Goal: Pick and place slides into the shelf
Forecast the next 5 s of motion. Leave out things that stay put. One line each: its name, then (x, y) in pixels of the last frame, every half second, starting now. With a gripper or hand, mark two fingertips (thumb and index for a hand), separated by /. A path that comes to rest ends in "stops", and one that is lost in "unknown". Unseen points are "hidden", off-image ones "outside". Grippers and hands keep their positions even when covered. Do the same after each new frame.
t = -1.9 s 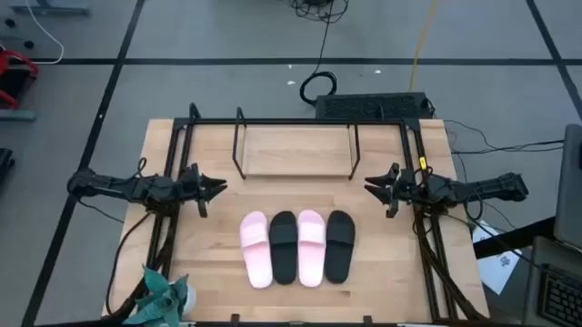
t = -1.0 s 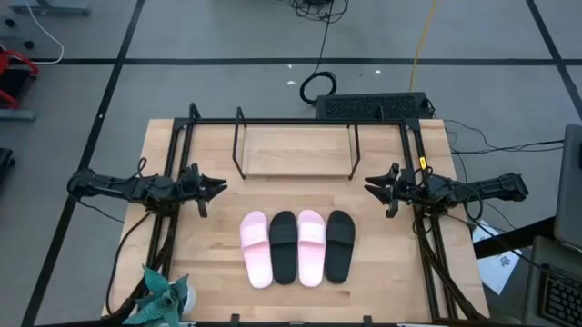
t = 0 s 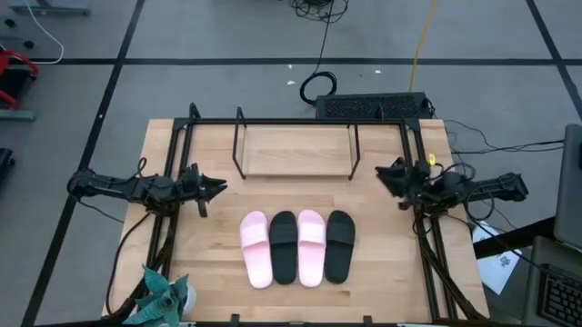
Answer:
robot's left gripper: (227, 183)/(228, 187) (226, 178)/(227, 182) (188, 150)/(186, 153) (169, 149)/(164, 153) (201, 160)/(200, 165) (212, 193)/(213, 197) stops
robot's right gripper: (378, 173)/(376, 168) (388, 166)/(385, 158) (393, 176)/(389, 166) (403, 248)/(394, 236) (380, 267)/(379, 253) (367, 258)/(372, 247) (354, 266)/(358, 256) (339, 274)/(340, 265) (340, 274)/(341, 266) (348, 261)/(349, 253) (343, 250)/(344, 242)

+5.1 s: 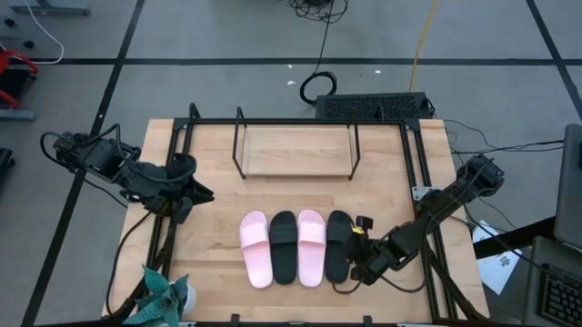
robot's right gripper: (343, 250)/(344, 243) (343, 246)/(344, 238) (341, 250)/(342, 242) (340, 248)/(341, 242) (341, 245)/(341, 241) (341, 248)/(342, 243) (345, 235)/(346, 231) (344, 236)/(346, 227) (345, 228)/(346, 219) (346, 230)/(347, 221) (345, 231)/(346, 224)

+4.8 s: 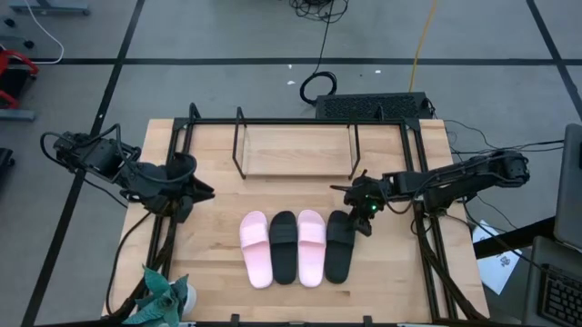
black slide sandal: (339, 247) (339, 247) (340, 247) (341, 249) (342, 250) (345, 251) (335, 230) (321, 203) (309, 183) stops
robot's left gripper: (215, 191)/(216, 196) (215, 189)/(216, 194) (215, 189)/(216, 194) (215, 189)/(216, 194) (215, 189)/(216, 193) (215, 187)/(217, 192) (216, 185)/(217, 190) (241, 185)/(241, 190) (270, 203)/(270, 207) (283, 200)/(284, 203) (280, 189)/(282, 192)
robot's right gripper: (345, 231)/(345, 223) (343, 232)/(343, 224) (342, 236)/(342, 229) (343, 239)/(343, 233) (345, 241)/(345, 236) (349, 241)/(349, 241) (347, 227)/(347, 227) (332, 196)/(332, 196) (326, 181)/(326, 181) stops

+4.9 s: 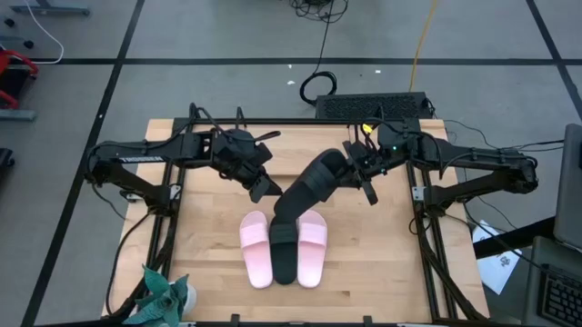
robot's left gripper: (281, 190)/(282, 193) (280, 190)/(282, 193) (283, 190)/(284, 193) (283, 191)/(285, 194) (286, 193)/(287, 195) (288, 195)/(289, 197) (295, 203)/(296, 206) (296, 203)/(297, 205) (297, 198)/(299, 200) (299, 194)/(300, 196) (299, 192)/(301, 194)

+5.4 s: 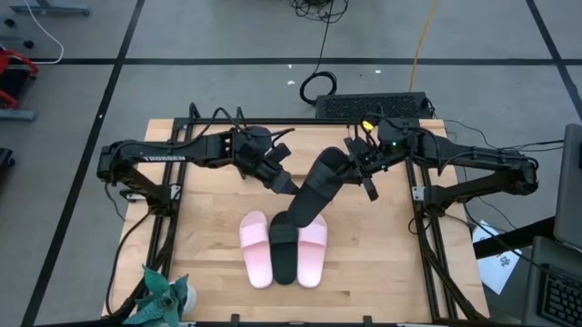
black slide sandal: (317, 187) (317, 186) (312, 180) (311, 179) (305, 186) (305, 179) (319, 149) (327, 136) (330, 150) (324, 145) (320, 140)
robot's left gripper: (299, 191)/(303, 194) (299, 191)/(304, 198) (296, 189)/(302, 196) (299, 195)/(300, 197) (296, 197)/(297, 198) (285, 200)/(286, 202) (316, 154)/(317, 154) (329, 153)/(330, 152) (333, 165)/(334, 164) (322, 163)/(324, 161) (326, 153)/(327, 152)
robot's right gripper: (328, 180)/(328, 180) (327, 178)/(327, 178) (327, 177)/(327, 177) (328, 178)/(327, 177) (330, 182)/(327, 176) (330, 163)/(329, 155) (365, 91)/(368, 83) (395, 80)/(399, 71) (387, 80)/(392, 70) (386, 81)/(392, 71) (380, 83)/(385, 74)

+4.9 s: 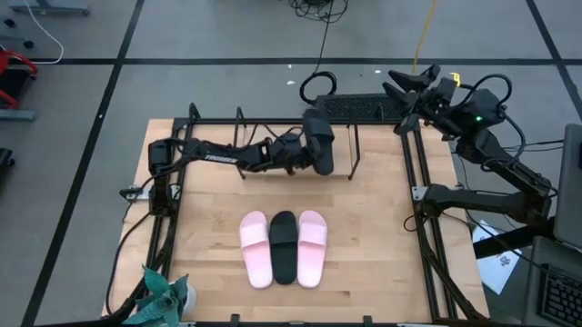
black slide sandal: (319, 142) (324, 135) (326, 132) (326, 132) (326, 129) (332, 119) (335, 116) (331, 110) stops
human hand: outside outside outside (411, 324)/(406, 306) (418, 318)/(411, 292) (407, 315)/(400, 291) (409, 317)/(401, 292) (406, 321)/(397, 298) (397, 323)/(388, 303) (400, 321)/(390, 298) (407, 315)/(398, 292)
robot's left gripper: (323, 157)/(324, 156) (326, 149)/(328, 148) (326, 149)/(328, 148) (326, 148)/(328, 147) (328, 145)/(329, 144) (334, 136)/(335, 135) (336, 134)/(337, 133) (333, 128)/(334, 127) stops
robot's right gripper: (384, 82)/(389, 72) (359, 105)/(364, 95) (350, 92)/(356, 82) (340, 75)/(341, 68) (344, 65)/(343, 62) (339, 71)/(338, 68) (340, 73)/(339, 71) (337, 78)/(336, 76) (331, 83)/(330, 81) (332, 80)/(332, 80) (337, 77)/(337, 77)

